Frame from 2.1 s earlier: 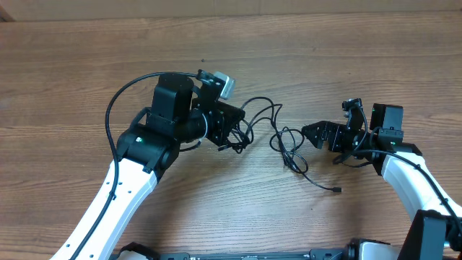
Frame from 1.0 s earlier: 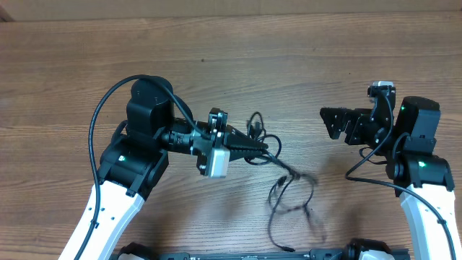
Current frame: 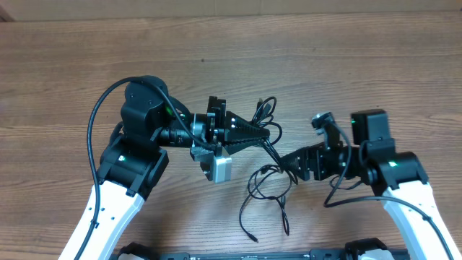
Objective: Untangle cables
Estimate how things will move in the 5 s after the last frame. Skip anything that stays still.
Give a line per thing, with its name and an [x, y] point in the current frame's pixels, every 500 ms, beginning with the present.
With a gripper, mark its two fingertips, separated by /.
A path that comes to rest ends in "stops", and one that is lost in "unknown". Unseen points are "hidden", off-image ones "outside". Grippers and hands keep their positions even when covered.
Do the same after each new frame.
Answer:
tangled black cables: [267, 160] [261, 163] [263, 153] [260, 164] [256, 174] [255, 170] [253, 167] stops
robot's left gripper: [267, 136]/[267, 136] [267, 127]/[267, 128] [268, 121]/[268, 122] [268, 105]/[265, 150] [265, 107]/[264, 160] [243, 105]/[256, 148] [239, 108]/[254, 148] [242, 117]/[263, 135] [239, 122]/[265, 127] [228, 132]/[255, 135] [244, 141]/[270, 148]
robot's right gripper: [283, 162]/[299, 156] [270, 177]/[286, 170] [276, 168]/[276, 168] [285, 148]/[285, 148] [291, 138]/[292, 138] [293, 115]/[293, 115] [299, 126]/[307, 125] [292, 130]/[314, 130] [287, 133]/[310, 134] [294, 120]/[319, 129] [292, 112]/[318, 120]

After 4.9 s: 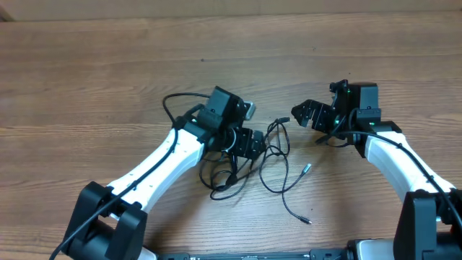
tangled black cables: [253, 167] [254, 166] [254, 166] [254, 166] [254, 166] [256, 146] [253, 145] [251, 144] stops
robot's left gripper: [239, 143]/[265, 148] [250, 137]/[276, 144] [253, 137]/[276, 142] [254, 136]/[275, 141] [267, 146]/[267, 146] [266, 130]/[267, 130] [242, 127]/[242, 127] [240, 127]/[240, 127] [256, 127]/[256, 127] [260, 114]/[260, 114] [258, 109]/[259, 109]
robot's right gripper: [294, 112]/[320, 120] [287, 126]/[315, 132] [288, 129]/[317, 136] [287, 125]/[315, 132] [287, 124]/[315, 132] [284, 124]/[310, 133] [277, 124]/[297, 132] [282, 107]/[298, 111] [283, 109]/[298, 115] [277, 122]/[293, 128] [276, 123]/[294, 129]

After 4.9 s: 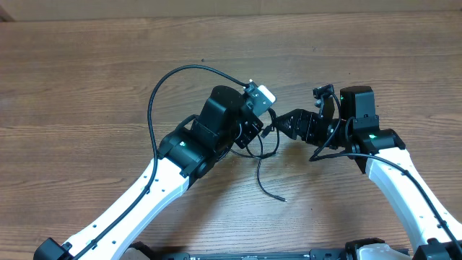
tangled black cables: [248, 142] [254, 152] [261, 160] [263, 155] [259, 152] [256, 149] [254, 148] [255, 145] [254, 137] [255, 141] [259, 144]
robot's left gripper: [257, 108]/[257, 108] [271, 124]/[271, 124] [272, 140]/[272, 140] [275, 134]/[275, 134] [274, 124]/[274, 124] [268, 118]/[268, 118] [267, 115]/[268, 116] [268, 111]/[268, 111] [262, 100]/[262, 100] [262, 108]/[262, 108] [268, 120]/[268, 120]
robot's right gripper: [275, 124]/[292, 129] [279, 114]/[300, 118] [295, 105]/[317, 113] [304, 115]/[322, 125] [294, 127]/[310, 133] [281, 134]/[296, 137] [281, 125]/[295, 131] [282, 126]/[294, 133] [280, 129]/[293, 137] [283, 126]/[297, 134] [289, 118]/[304, 116]

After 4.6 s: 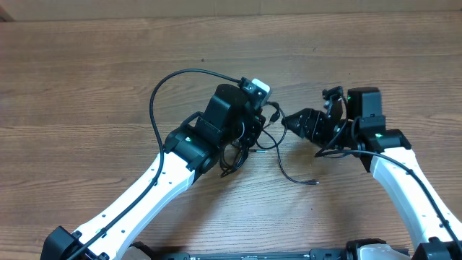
tangled black cables: [256, 142] [260, 145] [264, 149] [266, 152] [263, 151] [262, 148] [262, 150] [264, 153] stops
robot's left gripper: [260, 112]/[261, 112] [269, 121]/[269, 121] [276, 121]/[276, 122] [275, 126]/[275, 126] [273, 127]/[273, 128] [269, 130]/[269, 130] [263, 127]/[264, 129] [262, 127]/[262, 127] [260, 125]/[260, 125] [204, 95]/[239, 112] [175, 98]/[212, 104]
robot's right gripper: [285, 121]/[299, 129] [288, 120]/[302, 115] [286, 125]/[291, 117] [284, 129]/[290, 115] [284, 129]/[291, 111] [285, 125]/[300, 107] [297, 116]/[324, 115] [299, 119]/[326, 122] [301, 127]/[330, 131] [283, 123]/[300, 123] [262, 153]/[287, 159]

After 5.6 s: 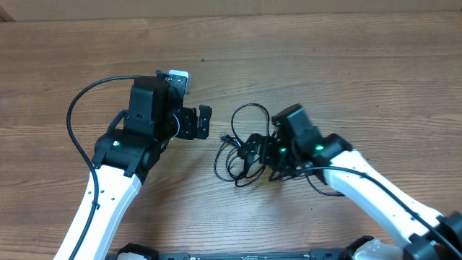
tangled black cables: [264, 154] [264, 152] [269, 143] [268, 125] [267, 108] [266, 90] [266, 92] [268, 98] [272, 105] [273, 110] [271, 110]
robot's left gripper: [174, 106]/[211, 111] [173, 108]/[210, 113] [188, 112]/[215, 117] [225, 117]/[244, 137] [224, 117]/[251, 131] [211, 117]/[242, 115] [222, 108]/[252, 104] [240, 104]/[240, 104] [241, 97]/[241, 97] [242, 94]/[242, 94] [242, 93]/[242, 93]
robot's right gripper: [240, 155]/[268, 165] [252, 164]/[256, 166] [261, 146]/[262, 146] [273, 116]/[274, 117] [272, 97]/[273, 98] [266, 95]/[267, 96] [263, 98]/[264, 98] [264, 104]/[265, 104] [270, 121]/[271, 121] [274, 121]/[275, 122] [268, 126]/[295, 137]

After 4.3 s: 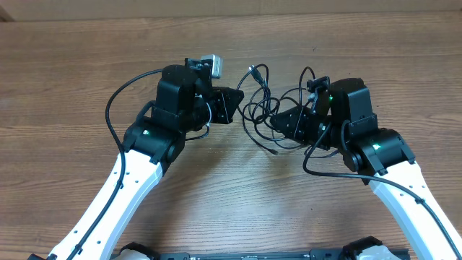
tangled black cables: [274, 110] [272, 110] [270, 110] [269, 110] [272, 115] [280, 114] [283, 113] [285, 112] [288, 111] [290, 103] [292, 96]
robot's left gripper: [242, 94]/[242, 94] [242, 94]/[242, 94] [241, 93]/[241, 93] [239, 93]/[239, 93] [248, 105]/[248, 105] [256, 97]/[256, 98] [263, 99]/[263, 99] [259, 93]/[268, 107] [243, 89]/[265, 113] [240, 94]/[264, 113] [243, 93]/[266, 93]
robot's right gripper: [274, 122]/[275, 122] [266, 121]/[290, 130] [269, 135]/[298, 147] [267, 134]/[295, 143] [269, 108]/[299, 112] [265, 108]/[291, 118] [270, 111]/[279, 116] [274, 112]/[274, 112] [288, 98]/[288, 98] [294, 80]/[294, 80] [291, 79]/[291, 79]

